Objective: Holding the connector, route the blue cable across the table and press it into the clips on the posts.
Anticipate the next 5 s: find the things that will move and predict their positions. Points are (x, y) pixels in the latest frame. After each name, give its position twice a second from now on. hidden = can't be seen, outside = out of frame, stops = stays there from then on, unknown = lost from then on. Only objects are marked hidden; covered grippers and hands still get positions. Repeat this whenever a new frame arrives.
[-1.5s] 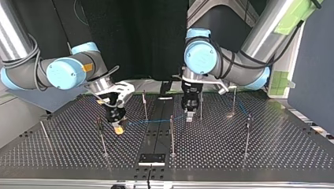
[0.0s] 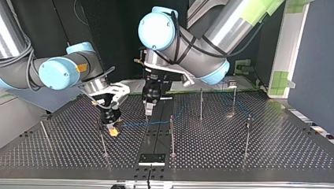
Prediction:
robot's left gripper: (149, 110) (151, 120) (149, 133) (152, 130) (154, 127) (151, 114) (154, 106) (155, 98) (159, 86) (157, 80) (158, 90)
robot's right gripper: (118, 128) (118, 128) (118, 128) (118, 128) (119, 127) (122, 116) (123, 105) (122, 96) (125, 91) (127, 90) (129, 90)

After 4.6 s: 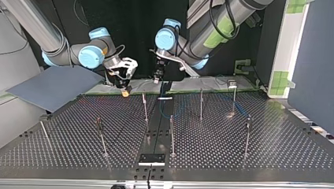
blue cable with connector: (188, 100) (187, 100) (186, 100) (185, 102) (183, 103) (182, 103) stops
robot's left gripper: (156, 82) (158, 92) (156, 98) (158, 103) (159, 107) (161, 102) (156, 94) (143, 85) (131, 87) (133, 87) (129, 95)
robot's right gripper: (128, 91) (129, 90) (124, 92) (120, 95) (117, 97) (113, 101) (115, 101) (113, 101) (110, 101) stops

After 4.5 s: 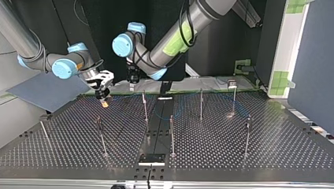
blue cable with connector: (180, 103) (180, 103) (180, 103) (180, 103) (180, 103) (179, 103) (178, 104) (176, 104) (173, 105) stops
robot's left gripper: (133, 87) (129, 95) (128, 98) (128, 99) (131, 98) (132, 97) (129, 98) (126, 99) (122, 107) (115, 113) (122, 125)
robot's right gripper: (108, 102) (108, 102) (108, 101) (109, 101) (108, 101) (108, 102) (104, 106) (96, 108) (86, 114) (76, 120) (79, 120)

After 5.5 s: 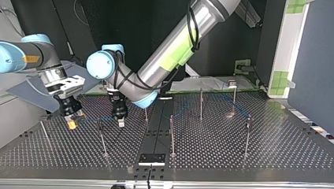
robot's left gripper: (121, 125) (119, 131) (119, 131) (118, 122) (116, 115) (109, 114) (112, 117) (117, 119) (125, 117) (143, 107) (162, 96)
robot's right gripper: (79, 121) (74, 124) (69, 125) stops

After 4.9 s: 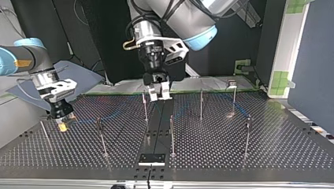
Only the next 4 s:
robot's left gripper: (159, 98) (166, 88) (163, 81) (161, 73) (163, 63) (171, 54) (179, 44) stops

